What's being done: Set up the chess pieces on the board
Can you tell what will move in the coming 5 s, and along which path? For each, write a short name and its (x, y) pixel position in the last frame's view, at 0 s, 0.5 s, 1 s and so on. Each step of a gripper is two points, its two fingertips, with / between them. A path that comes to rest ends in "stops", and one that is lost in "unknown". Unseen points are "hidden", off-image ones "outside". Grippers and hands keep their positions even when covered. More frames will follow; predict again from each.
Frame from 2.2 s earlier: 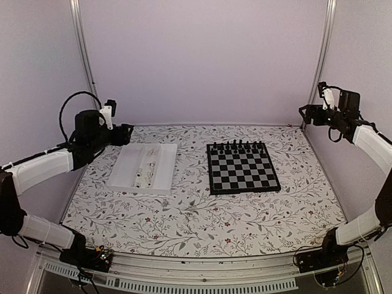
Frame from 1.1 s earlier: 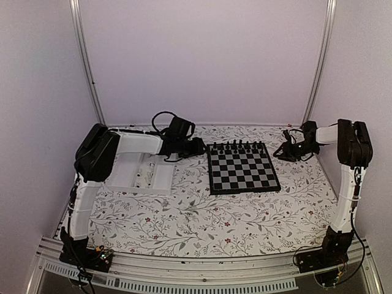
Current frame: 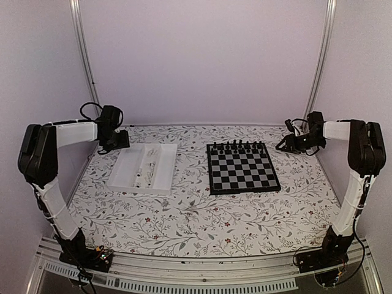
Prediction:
white plastic tray: (144, 168) (144, 168) (145, 168) (150, 173) (157, 183) (160, 187) stops
tall white chess piece: (151, 167) (151, 167) (152, 167) (157, 171) (163, 178) (167, 182) (167, 182) hidden hidden hidden hidden
white pawn: (149, 175) (149, 175) (151, 175) (157, 179) (166, 185) (170, 187) stops
robot's left gripper: (116, 146)/(129, 143) (121, 158)/(127, 157) (132, 178)/(134, 178) (144, 193)/(144, 193) (162, 207)/(162, 207) (154, 183)/(164, 185) (156, 175)/(164, 178) (161, 178)/(167, 181) (164, 181)/(169, 183) (167, 180)/(169, 181) (167, 161)/(168, 162)
robot's right gripper: (276, 148)/(282, 149) (276, 150)/(282, 151) (276, 150)/(281, 151) (276, 150)/(281, 151) (275, 150)/(281, 152) (255, 153)/(260, 151) (256, 157)/(261, 153) (264, 153)/(269, 149) stops

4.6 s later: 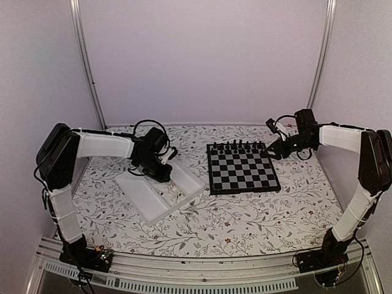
robot's left gripper: (167, 179)/(168, 180) (178, 154)/(179, 154) (229, 162)/(230, 163) (237, 181)/(238, 182) (235, 183)/(236, 184) (233, 182)/(234, 183) (230, 181)/(236, 187) (196, 151)/(204, 157) (160, 177)/(166, 180) (164, 184)/(170, 187) (167, 187)/(170, 188)
robot's right gripper: (264, 153)/(269, 149) (274, 146)/(279, 142) (292, 140)/(300, 137) (290, 141)/(297, 139) (289, 142)/(296, 140) (288, 143)/(295, 141) (287, 144)/(295, 142) (287, 144)/(294, 142) (286, 146)/(293, 144) stops

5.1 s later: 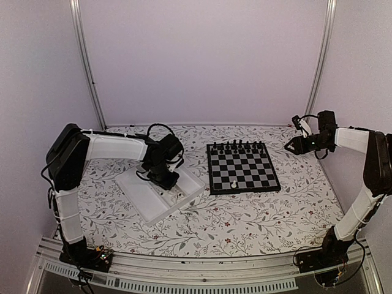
robot's left gripper: (168, 187)/(170, 188) (168, 176)/(169, 176) (213, 171)/(214, 172) (217, 176)/(217, 177) (215, 177)/(216, 178) (216, 177)/(218, 178) (216, 177)/(218, 178) (214, 174)/(219, 178) (188, 160)/(196, 166) (159, 178)/(165, 181) (158, 177)/(163, 180)

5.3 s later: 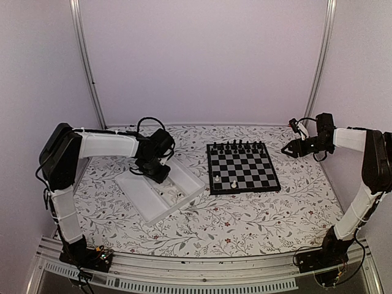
robot's left gripper: (156, 177)/(163, 180) (160, 178)/(166, 182) (159, 177)/(164, 181) (154, 173)/(161, 176) (152, 174)/(159, 176) (157, 176)/(165, 180) (157, 172)/(163, 177) (154, 169)/(160, 172) (156, 171)/(163, 174) (157, 173)/(164, 174) (149, 168)/(157, 169)

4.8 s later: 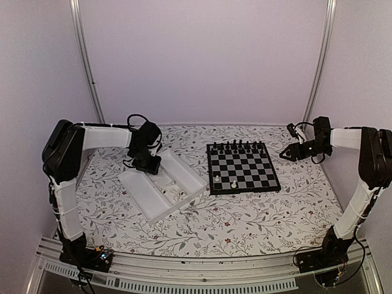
white pawn: (157, 179) (157, 179) (157, 179) hidden hidden hidden hidden hidden (194, 165) stops
robot's left gripper: (149, 171)/(156, 173) (151, 169)/(159, 172) (156, 168)/(164, 172) (157, 172)/(164, 176) (153, 176)/(159, 179) (154, 176)/(157, 178) (167, 159)/(169, 160) (189, 168)/(191, 170) (191, 165)/(192, 166) (191, 166)/(193, 167) (190, 169)/(192, 171)
robot's right gripper: (280, 156)/(287, 154) (280, 156)/(286, 154) (279, 156)/(286, 154) (279, 156)/(286, 154) (279, 156)/(286, 154) (279, 156)/(286, 154) (264, 146)/(268, 143) (213, 154)/(214, 149) (196, 164)/(197, 160) (193, 166)/(194, 164) (192, 165)/(193, 163)

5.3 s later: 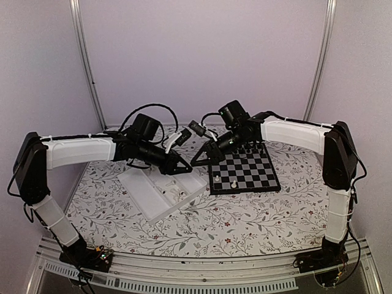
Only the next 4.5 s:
white pawn: (192, 167) (192, 167) (191, 167) (191, 166) (190, 165) (204, 166) (238, 170) (231, 168) (226, 178) (227, 179)
robot's left gripper: (190, 169)/(191, 170) (189, 168)/(191, 170) (188, 167)/(192, 171) (188, 168)/(192, 173) (188, 169)/(190, 172) (184, 168)/(188, 172) (164, 146)/(172, 151) (160, 144)/(168, 149) stops
robot's right gripper: (192, 165)/(193, 163) (191, 165)/(192, 165) (192, 165)/(192, 165) (192, 165)/(192, 164) (192, 163)/(192, 163) (204, 159)/(205, 159) (241, 169)/(241, 168) (231, 165)/(232, 164) (227, 177)/(227, 176) (226, 179)/(227, 178)

